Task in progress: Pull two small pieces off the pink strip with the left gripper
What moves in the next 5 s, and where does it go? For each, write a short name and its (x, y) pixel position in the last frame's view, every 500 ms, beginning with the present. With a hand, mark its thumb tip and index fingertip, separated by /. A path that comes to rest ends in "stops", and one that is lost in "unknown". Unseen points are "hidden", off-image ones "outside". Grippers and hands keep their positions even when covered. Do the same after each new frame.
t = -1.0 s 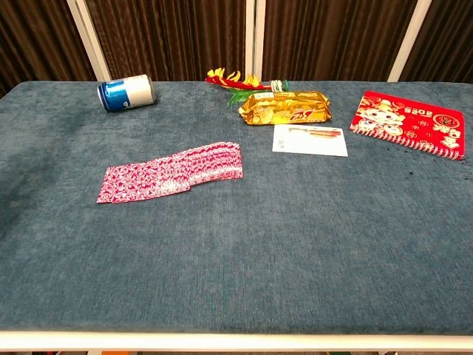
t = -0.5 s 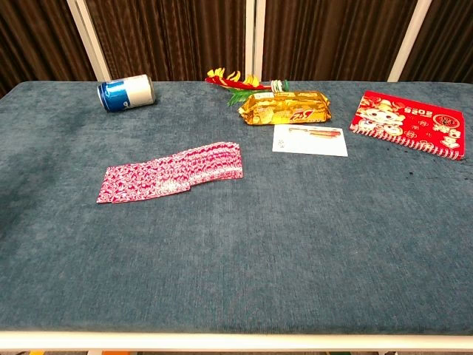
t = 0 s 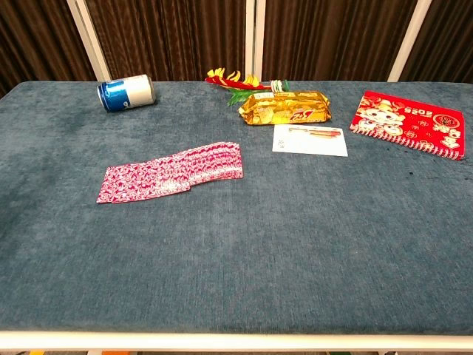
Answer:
pink patterned playing card: (119, 183) (119, 183) (119, 183) (117, 182) (107, 175) (85, 161) (75, 155) stops
pink patterned playing card: (127, 183) (127, 183) (127, 183) (127, 183) (127, 183) (127, 183) (127, 183) (127, 183) (126, 183) (115, 187) (82, 198)
left robot hand: outside (21, 183)/(69, 137) (74, 212)/(117, 179) (82, 212)/(122, 184) (73, 207)/(112, 178) (55, 190)/(91, 163) (52, 176)/(85, 149) (78, 187)/(116, 160) (89, 201)/(127, 175) (79, 211)/(119, 184) (44, 225)/(87, 194)

